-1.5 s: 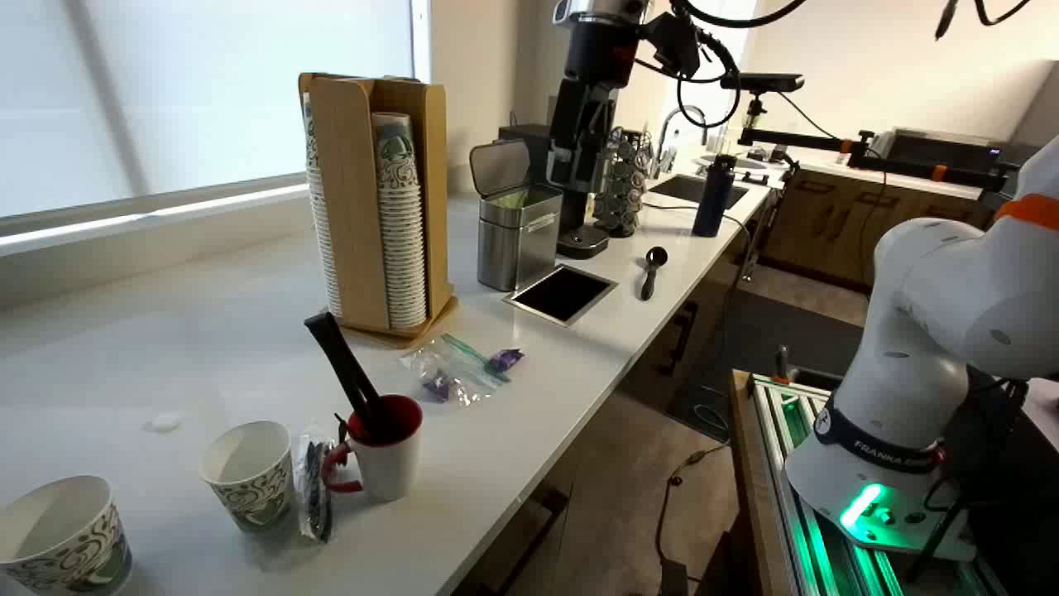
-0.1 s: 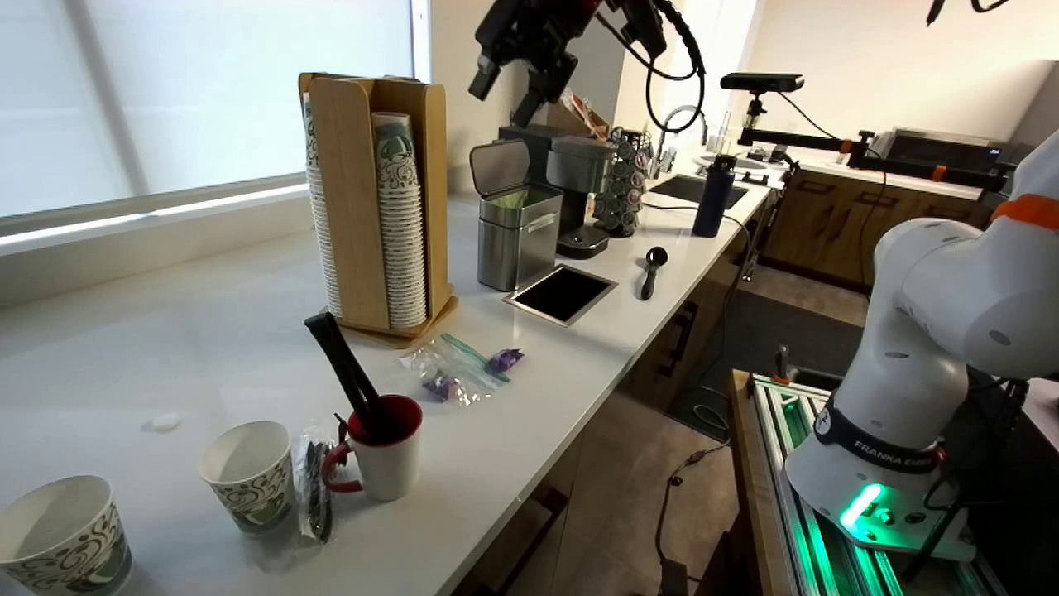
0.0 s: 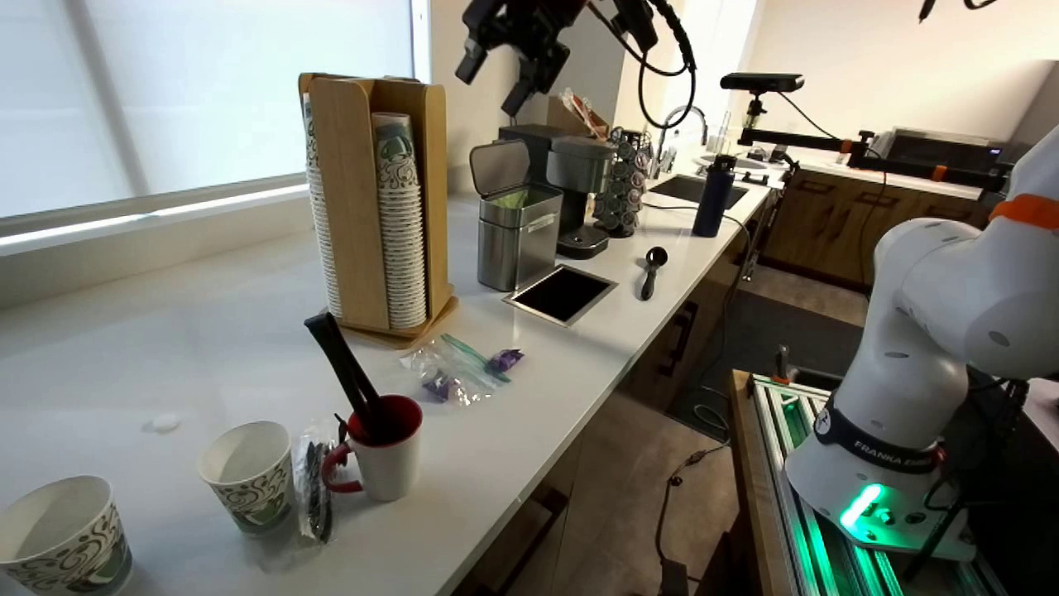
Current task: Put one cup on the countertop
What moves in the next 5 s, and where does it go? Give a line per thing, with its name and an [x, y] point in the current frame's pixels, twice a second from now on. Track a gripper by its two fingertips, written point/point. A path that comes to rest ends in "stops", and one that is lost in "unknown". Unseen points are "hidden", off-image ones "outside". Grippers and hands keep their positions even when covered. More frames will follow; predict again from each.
gripper: [505, 112]/[464, 83] [463, 78]/[411, 38] [456, 85]/[398, 41] [443, 94]/[389, 49] [449, 90]/[404, 46] [426, 99]/[392, 55] [428, 106]/[395, 63] [431, 120]/[399, 79] [431, 119]/[399, 78] [431, 119]/[399, 78] [418, 119]/[384, 76]

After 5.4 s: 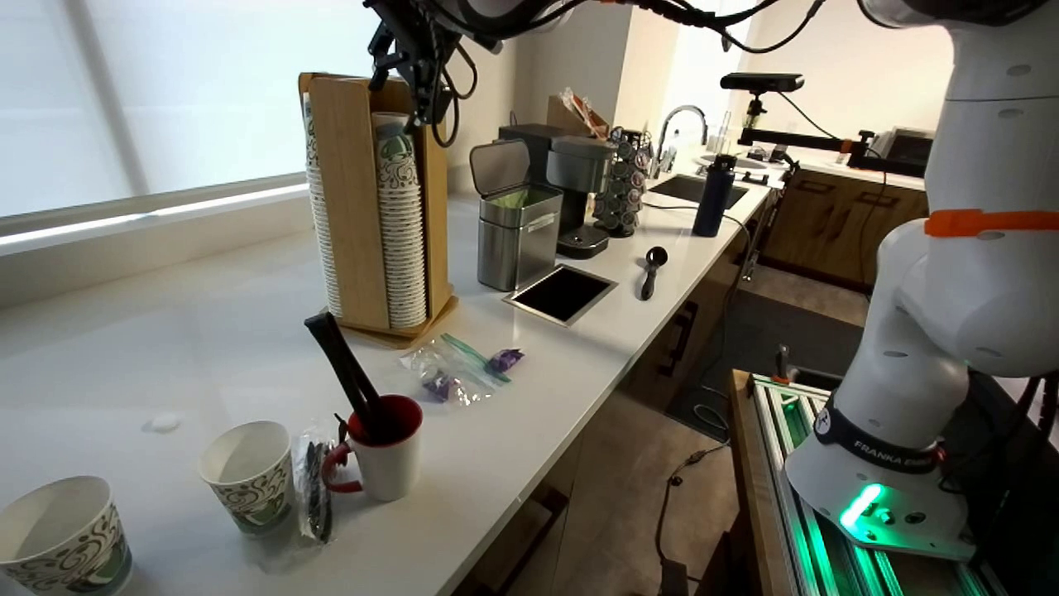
patterned paper cup: [394, 151] [394, 151] [394, 151] [398, 138] [392, 101] [385, 60] [375, 24] [401, 38] [429, 78] [430, 131] [414, 173]
patterned paper cup: [395, 157] [395, 157] [395, 157] [398, 146] [392, 109] [384, 68] [372, 31] [386, 172] [440, 323] [472, 365] [472, 366]
gripper: [408, 132]/[375, 92] [404, 132]/[382, 103] [403, 130]/[394, 118] [411, 117]/[409, 113] [407, 81]/[405, 78] [404, 26]/[402, 23] outside [444, 8]/[441, 4] [476, 52]/[472, 49] [473, 104]/[469, 102] [442, 159]/[438, 158]

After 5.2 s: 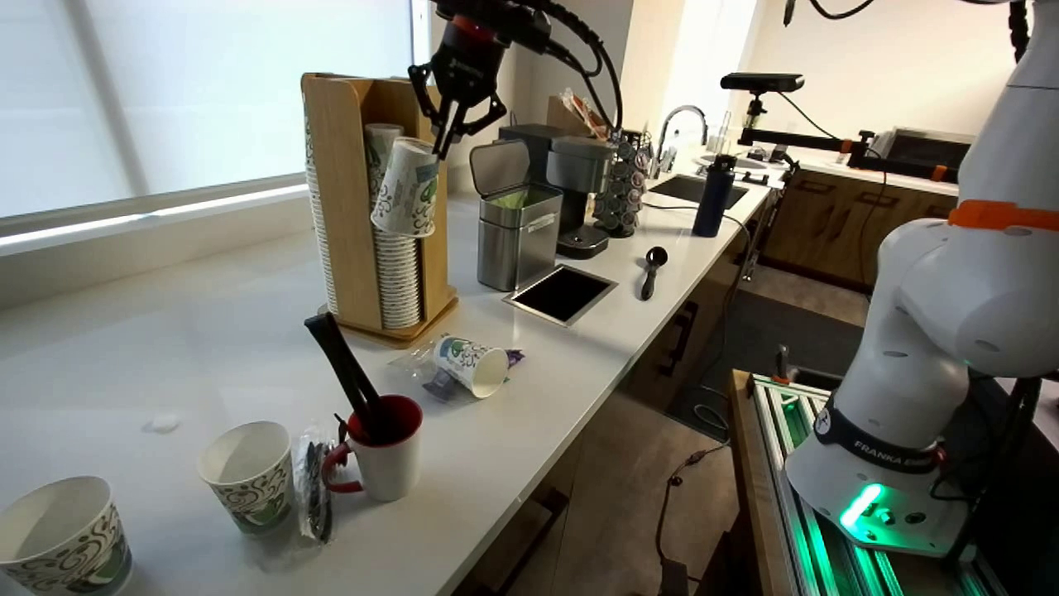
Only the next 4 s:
patterned paper cup: [407, 187] [390, 212] [337, 285] [331, 303] [331, 343] [328, 349] [335, 363] [342, 377] [346, 386]
gripper: [442, 159]/[438, 157] [424, 182]/[419, 181] [353, 264]/[349, 263] [350, 273]/[346, 272] [347, 314]/[343, 313] [342, 319]/[338, 318] [342, 324]/[339, 323] [348, 327]/[340, 324] [358, 324]/[324, 311]

